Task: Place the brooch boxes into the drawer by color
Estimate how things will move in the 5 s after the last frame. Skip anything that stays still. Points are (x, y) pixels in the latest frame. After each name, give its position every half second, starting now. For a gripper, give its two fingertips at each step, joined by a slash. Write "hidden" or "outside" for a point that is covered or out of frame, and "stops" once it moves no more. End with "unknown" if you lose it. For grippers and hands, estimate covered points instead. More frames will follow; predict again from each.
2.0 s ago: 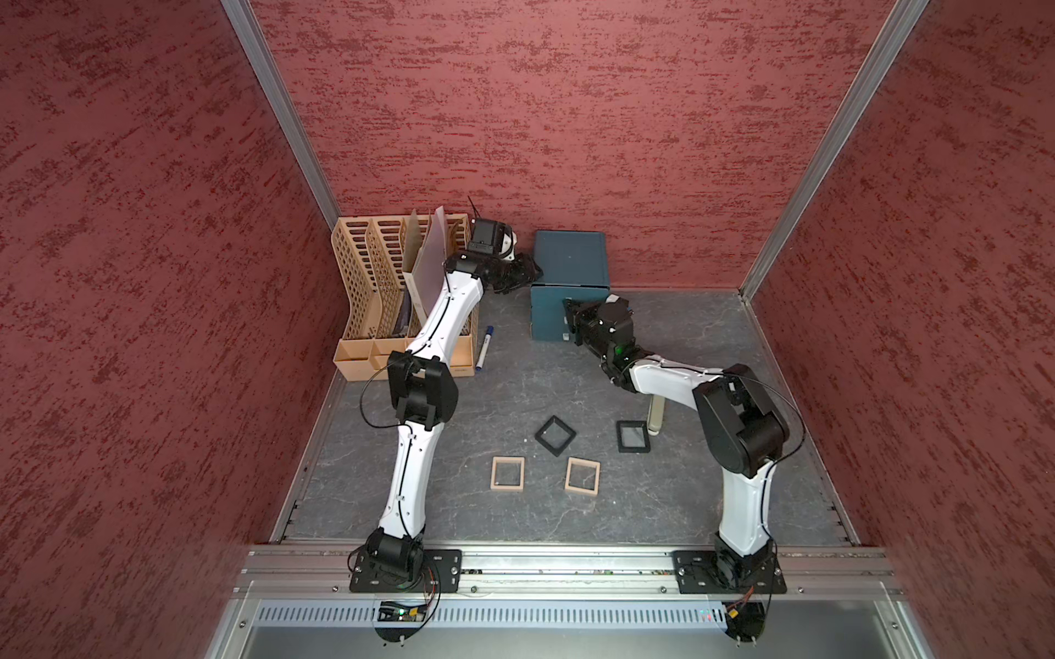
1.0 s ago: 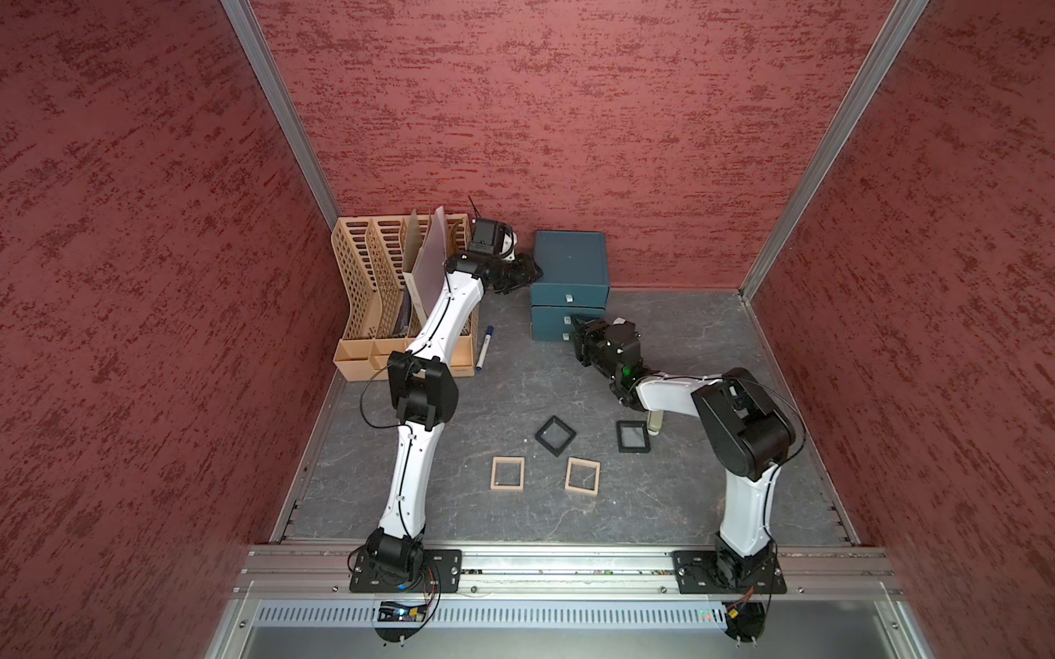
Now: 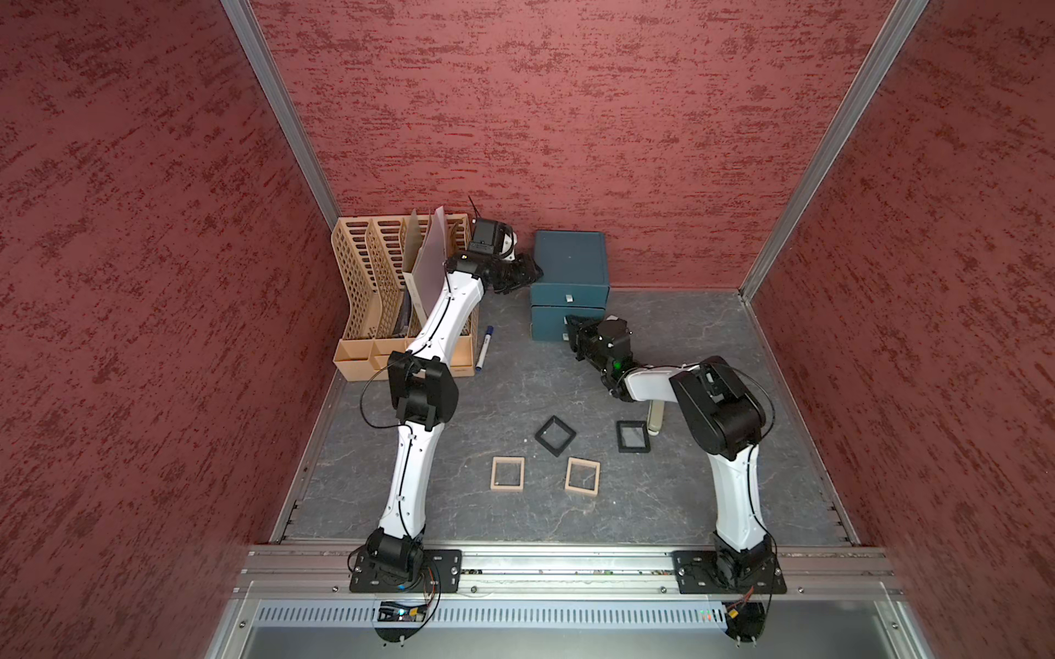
teal drawer: (569, 295) (568, 304) (567, 320) (567, 335) stops
robot's left gripper: (526, 281)/(542, 274) (526, 281)/(543, 274) (526, 281)/(542, 274) (526, 281)/(542, 274) (526, 281)/(543, 274) (525, 281)/(543, 274) (522, 283)/(543, 273) (509, 287)/(532, 274) (501, 337)/(519, 324) (499, 355)/(516, 342) (496, 354)/(512, 341)
robot's right gripper: (570, 316)/(569, 323) (569, 322)/(568, 323) (567, 352)/(567, 352) (567, 369)/(567, 370) (567, 367)/(567, 375) (568, 359)/(570, 380) (576, 359)/(579, 382) (578, 371)/(594, 382) (574, 406)/(588, 408) (549, 429)/(576, 420) (537, 448)/(565, 422)

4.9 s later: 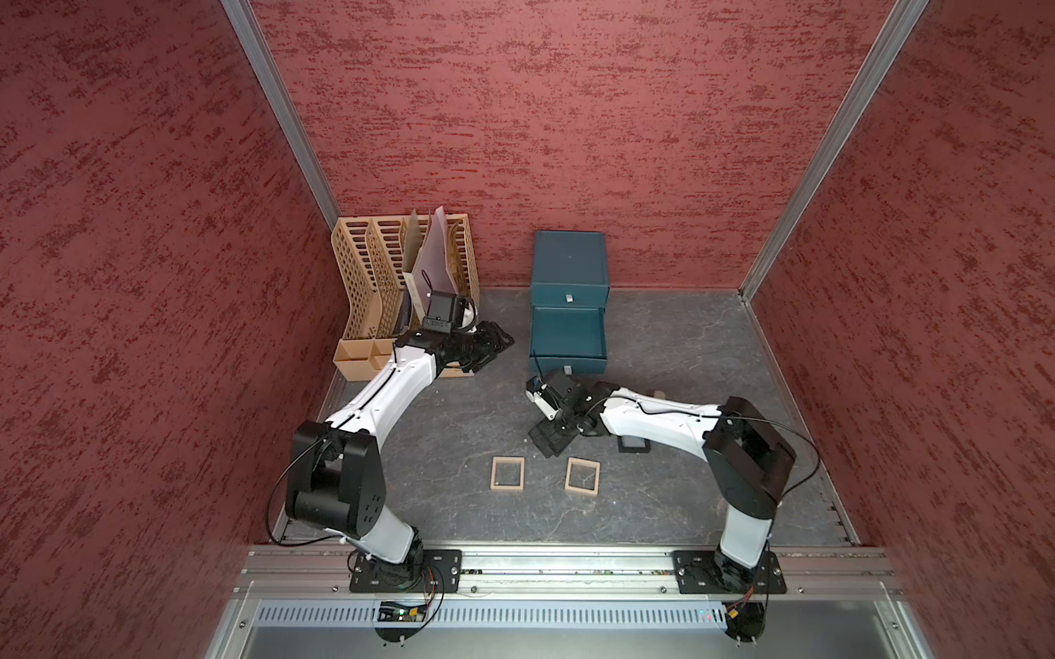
black square brooch box: (556, 435) (556, 438) (554, 437) (545, 402) (557, 353) (583, 330) (581, 330) (569, 329) (556, 330) (551, 336) (549, 340)
robot's left gripper: (497, 355)/(513, 341) (495, 352)/(511, 339) (495, 352)/(511, 339) (498, 354)/(514, 340) (506, 348)/(519, 334) (516, 316)/(528, 301) stops
robot's right gripper: (536, 445)/(564, 420) (546, 451)/(570, 426) (546, 448)/(567, 427) (537, 410)/(563, 393) (546, 350)/(577, 339) (575, 332)/(606, 332) (569, 334)/(597, 335) (563, 333)/(591, 335) (543, 333)/(571, 334) (540, 339)/(567, 340) (537, 340)/(566, 341)

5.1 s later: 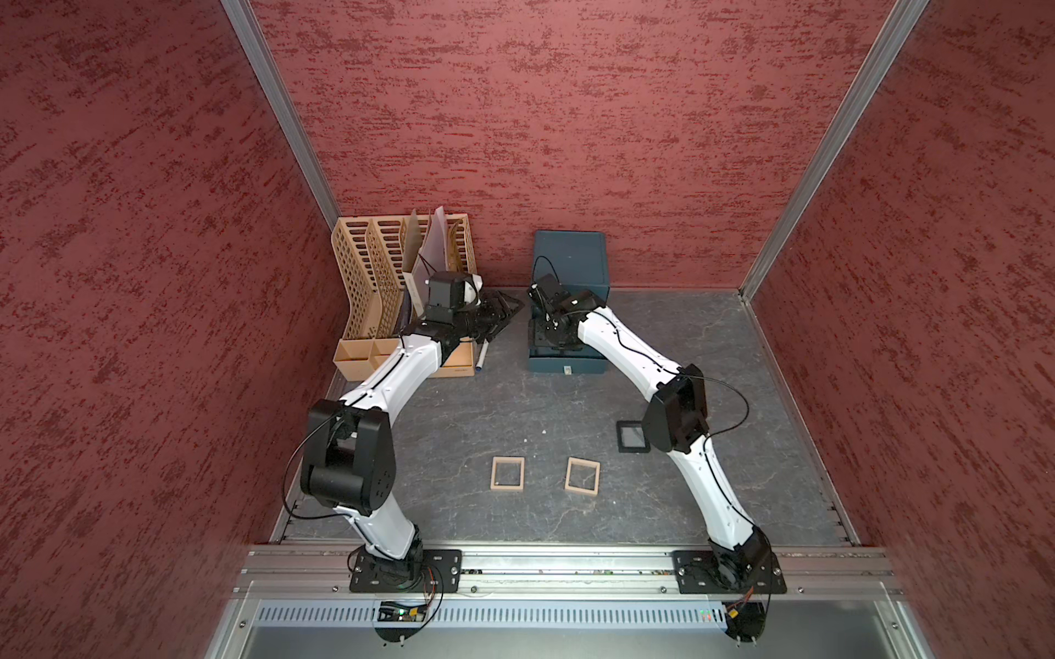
black square brooch box: (633, 437) (633, 437) (633, 437) (633, 437) (633, 437) (633, 437) (633, 437) (631, 435) (627, 431) (612, 418) (596, 369)
robot's left gripper: (510, 319)/(522, 304) (510, 320)/(522, 305) (507, 320)/(520, 305) (503, 327)/(517, 313) (500, 342)/(514, 327) stops
robot's right gripper: (537, 340)/(567, 341) (536, 335)/(565, 337) (573, 315)/(607, 321) (613, 388)/(654, 396) (619, 436)/(662, 443) (615, 444)/(655, 451) (616, 444)/(655, 449) (616, 443)/(649, 446) (617, 440)/(647, 442) (600, 424)/(632, 424) (582, 370)/(614, 369)

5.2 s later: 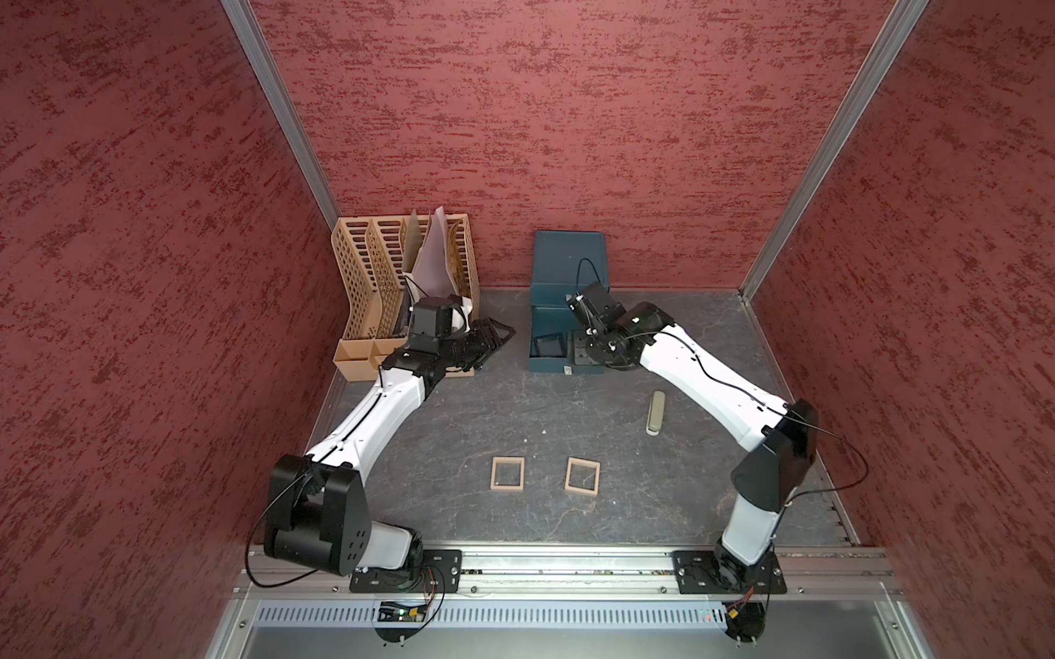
robot's left gripper: (500, 345)/(514, 332) (506, 327)/(520, 313) (508, 323)/(521, 310) (508, 323)/(521, 310) (507, 321)/(521, 308) (507, 320)/(520, 307) (507, 320)/(520, 307) (507, 321)/(520, 307) (517, 302)/(531, 287) (523, 299)/(536, 286) (524, 291)/(536, 278)
robot's right gripper: (573, 353)/(605, 352) (569, 340)/(599, 340) (568, 343)/(597, 344) (569, 344)/(598, 345) (568, 342)/(596, 343) (566, 340)/(596, 341) (567, 343)/(596, 343) (565, 337)/(597, 337) (585, 325)/(612, 333) (588, 366)/(605, 379) (587, 394)/(599, 411)

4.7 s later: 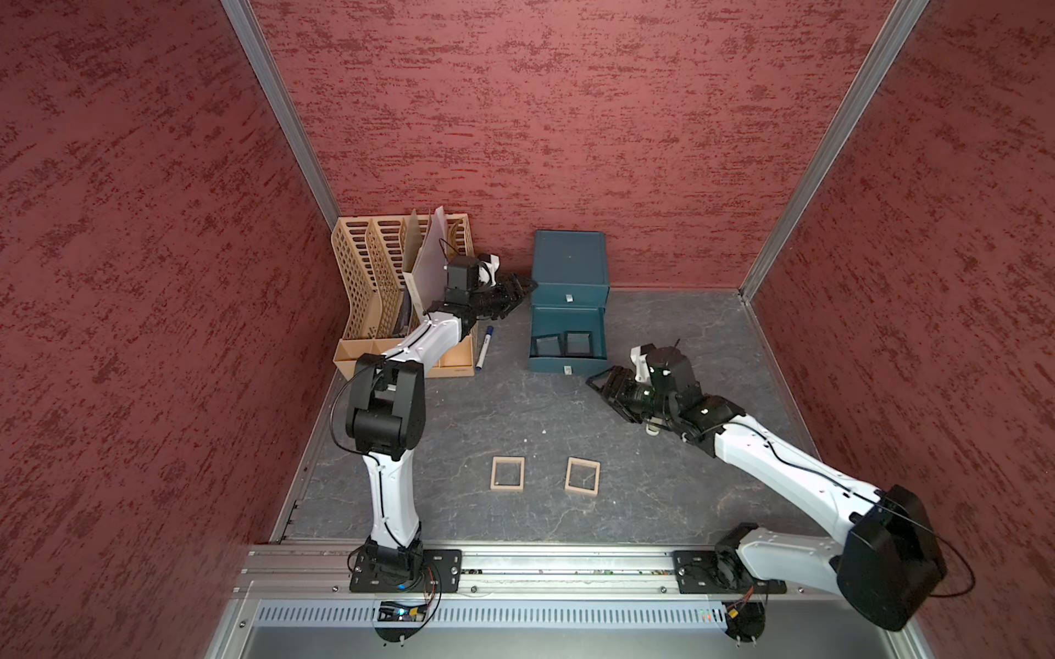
teal drawer: (567, 338) (567, 338) (567, 338) (567, 338) (567, 338) (567, 338) (567, 336) (567, 329) (568, 316) (569, 304) (569, 296)
black square brooch box: (549, 346) (549, 346) (549, 346) (549, 346) (549, 346) (549, 346) (548, 345) (547, 339) (548, 326) (549, 314) hidden
black square brooch box: (579, 343) (579, 343) (579, 343) (579, 343) (579, 343) (579, 343) (577, 343) (577, 336) (578, 323) (579, 312) hidden
robot's right gripper: (587, 382)/(601, 397) (583, 397)/(594, 416) (580, 383)/(583, 400) (572, 370)/(573, 381) (569, 371)/(569, 380) (566, 371)/(566, 372) (566, 371)/(566, 371) (565, 363)/(565, 364) (570, 343)/(570, 343) (570, 331)/(570, 331) (570, 321)/(570, 322)

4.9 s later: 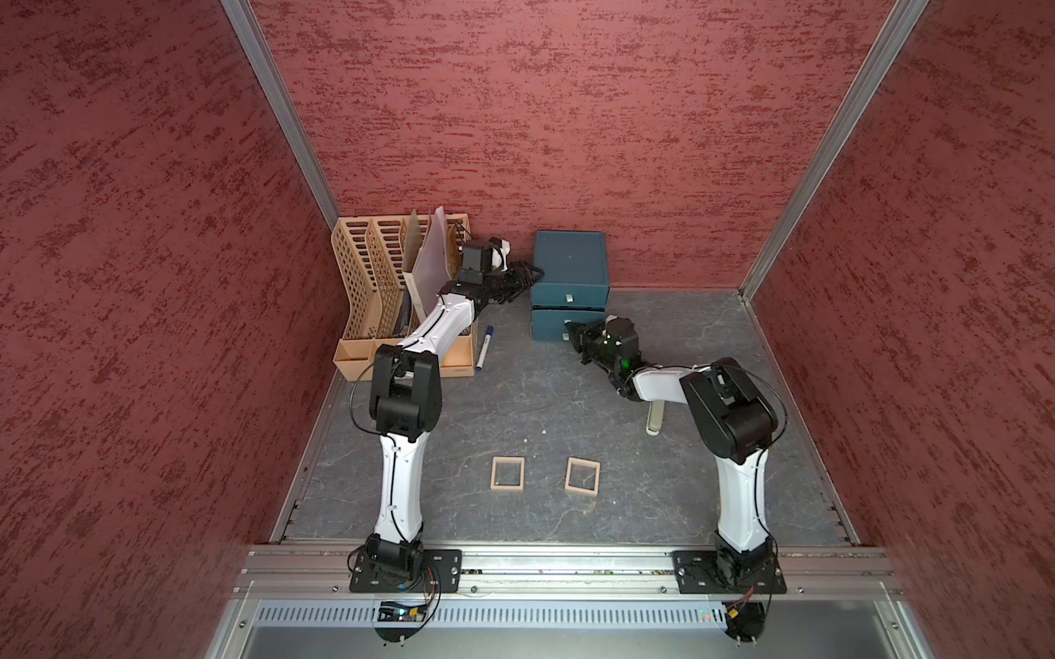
teal drawer: (567, 311) (567, 311) (567, 311) (567, 311) (567, 311) (567, 311) (567, 312) (567, 320) (565, 338) (565, 348) (565, 353)
robot's right gripper: (570, 324)/(570, 324) (569, 320)/(569, 321) (575, 318)/(575, 338) (578, 332)/(578, 349) (571, 328)/(571, 339) (569, 332)/(569, 342) (567, 334)/(567, 335) (566, 345)/(566, 346) (566, 366)/(566, 367) (566, 375)/(566, 376) (567, 383)/(567, 383)

